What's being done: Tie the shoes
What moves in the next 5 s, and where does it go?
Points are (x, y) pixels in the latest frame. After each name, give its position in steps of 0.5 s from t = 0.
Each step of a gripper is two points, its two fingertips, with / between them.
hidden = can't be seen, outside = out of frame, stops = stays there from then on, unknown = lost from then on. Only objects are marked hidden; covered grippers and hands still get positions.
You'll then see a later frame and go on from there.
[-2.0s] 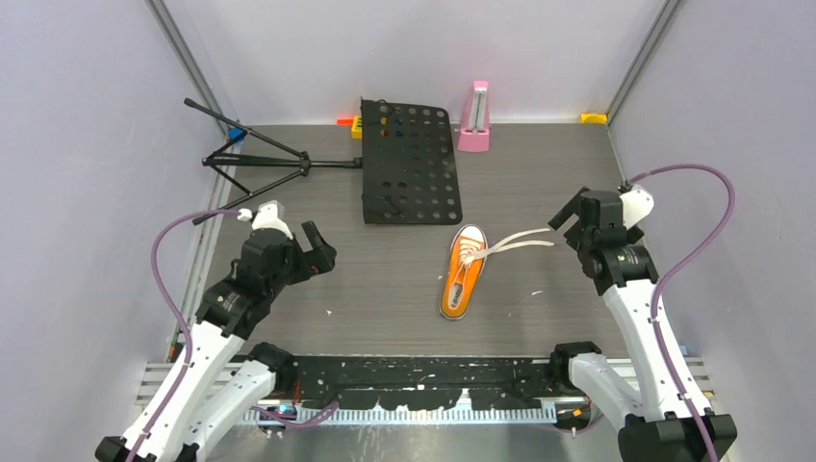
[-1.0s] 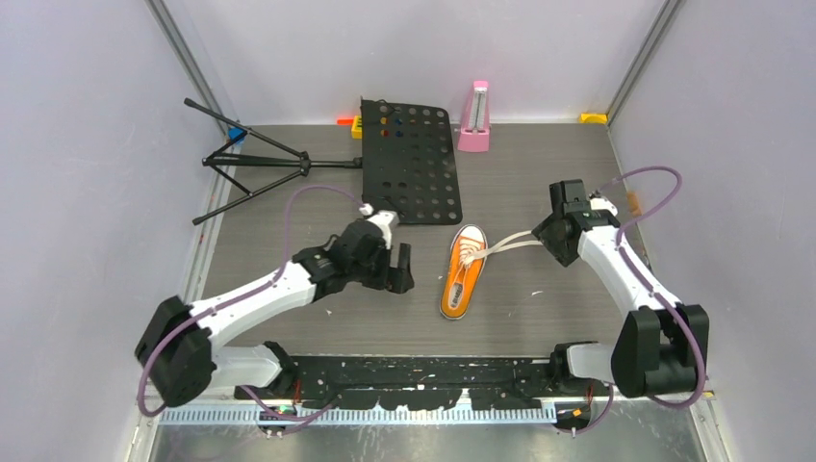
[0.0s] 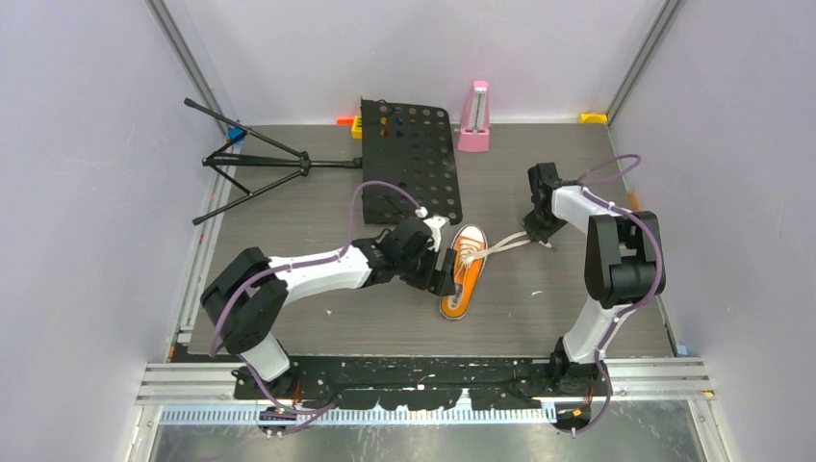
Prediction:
robot's left gripper: (430, 282)/(455, 291) (448, 293)/(449, 294) (440, 295)/(459, 301) (458, 253)/(470, 259) (477, 260)/(479, 261) (478, 270)/(479, 270) (492, 299)/(493, 300) (467, 259)/(479, 268) (458, 253)/(464, 257) (471, 261)/(478, 270) (476, 260)/(483, 272)
robot's right gripper: (533, 240)/(533, 240) (565, 221)/(565, 221) (552, 210)/(552, 210) (545, 244)/(545, 244) (542, 254)/(542, 254) (541, 251)/(541, 251) (530, 226)/(530, 226) (532, 241)/(532, 241) (503, 243)/(503, 243) (499, 245)/(499, 245) (502, 237)/(502, 237)

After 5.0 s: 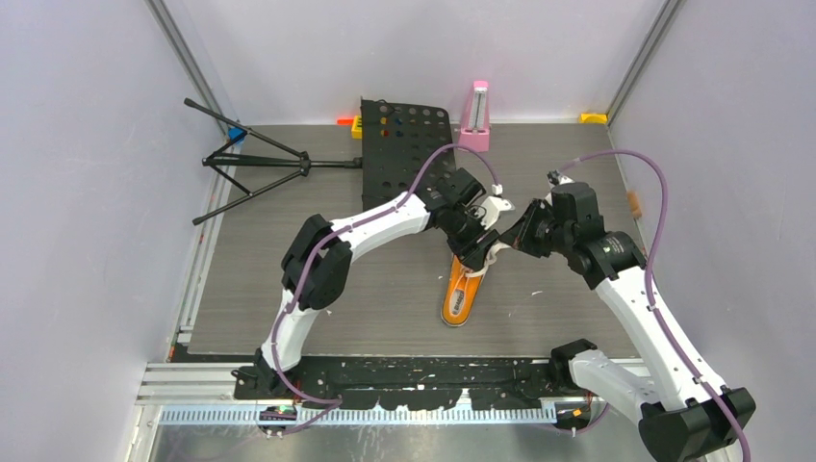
robot's left gripper: (476, 260)/(483, 272) (474, 265)/(476, 269) (462, 256)/(463, 256) (454, 261)/(454, 261) stops
robot's right gripper: (502, 238)/(502, 238) (507, 238)/(507, 238) (506, 251)/(506, 251) (468, 261)/(468, 261) (456, 260)/(456, 260) (448, 270)/(448, 270) (462, 264)/(462, 264) (465, 266)/(465, 266) (456, 262)/(456, 262) (461, 259)/(467, 262) (465, 252)/(478, 257)

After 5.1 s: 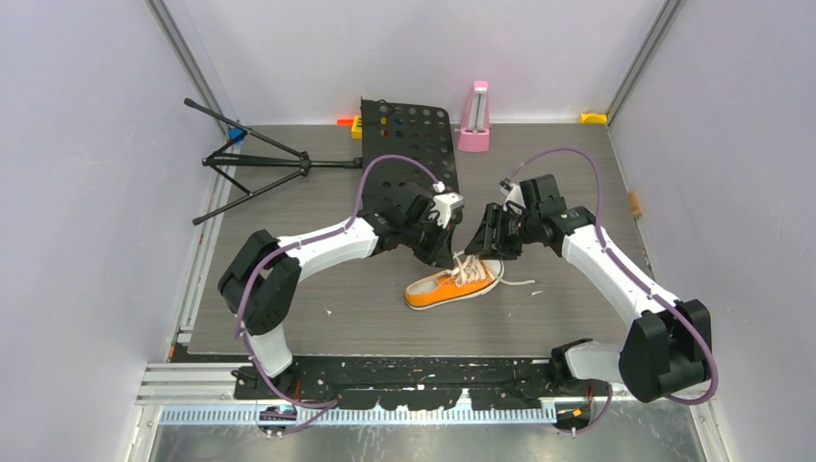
robot's left gripper: (451, 265)/(454, 266) (456, 267)/(460, 270) (460, 267)/(463, 270) (461, 269)/(464, 272) (462, 269)/(465, 272) (462, 270)/(466, 272) (464, 268)/(467, 271) (450, 239)/(463, 247) (459, 228)/(469, 232) (459, 223)/(459, 223) (461, 225)/(461, 225)
robot's right gripper: (466, 252)/(479, 256) (467, 263)/(478, 267) (464, 250)/(477, 253) (467, 254)/(481, 255) (471, 258)/(481, 259) (475, 262)/(475, 262) (473, 234)/(473, 234) (467, 218)/(467, 218) (460, 208)/(460, 208) (486, 225)/(504, 233) (471, 264)/(496, 263)

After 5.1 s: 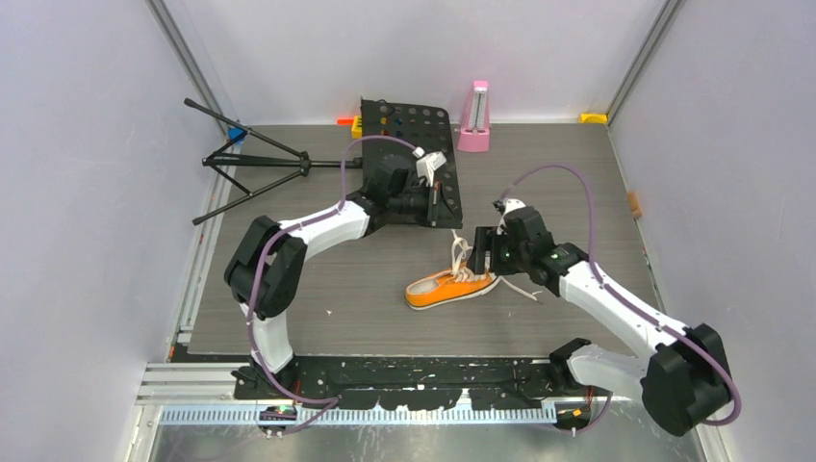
robot's left gripper: (461, 225)/(462, 225) (460, 222)/(461, 222) (419, 193)/(420, 193) (363, 218)/(363, 218) (354, 211)/(355, 211) (346, 215)/(347, 215) (335, 239)/(335, 239) (336, 264)/(336, 264) (367, 253)/(389, 261) (402, 261)/(413, 271) (409, 274)/(410, 274)
robot's right gripper: (470, 264)/(494, 263) (490, 255)/(490, 255) (490, 317)/(490, 317) (487, 318)/(487, 318) (500, 290)/(500, 290) (475, 243)/(475, 243) (494, 252)/(494, 252) (508, 267)/(508, 267) (496, 262)/(512, 268) (495, 260)/(511, 266) (492, 263)/(504, 267)

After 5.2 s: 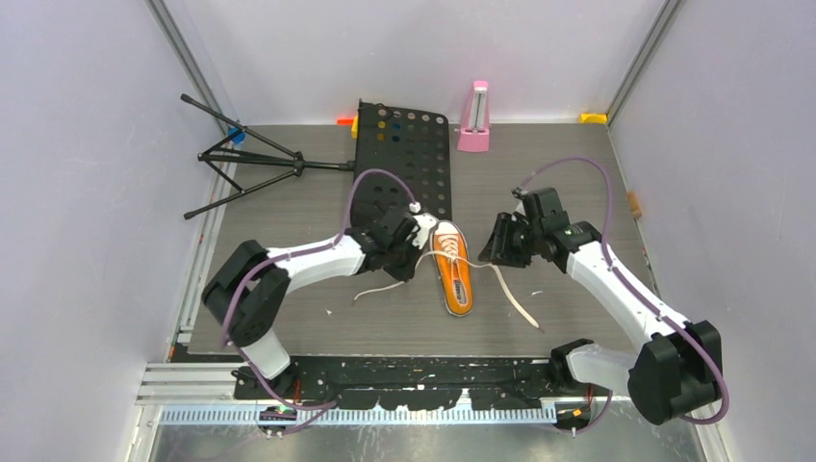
robot's left gripper: (412, 274)/(412, 274) (435, 248)/(435, 248) (439, 250)/(439, 250) (439, 253)/(439, 254) (437, 252)/(443, 255) (440, 242)/(453, 249) (451, 247)/(451, 248) (448, 252)/(448, 252) stops
robot's right gripper: (479, 258)/(491, 261) (440, 244)/(458, 246) (439, 241)/(451, 244) (438, 236)/(453, 240) (445, 238)/(445, 238) (445, 239)/(445, 239) (447, 236)/(447, 236) (474, 228)/(495, 243) (478, 258)/(487, 278) (491, 260)/(491, 260) (486, 243)/(487, 244)

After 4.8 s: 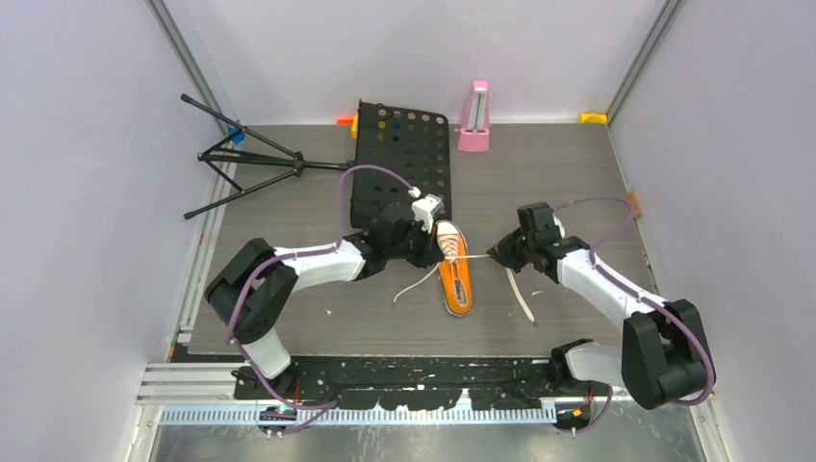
robot's right gripper: (491, 253)/(491, 253) (473, 235)/(473, 235) (451, 230)/(451, 230) (446, 222)/(447, 223) (448, 226)/(450, 228) (450, 234)/(455, 238) (453, 249)/(464, 255) (468, 235)/(494, 247) (473, 220)/(493, 227) (452, 237)/(462, 223) (457, 255)/(465, 236)

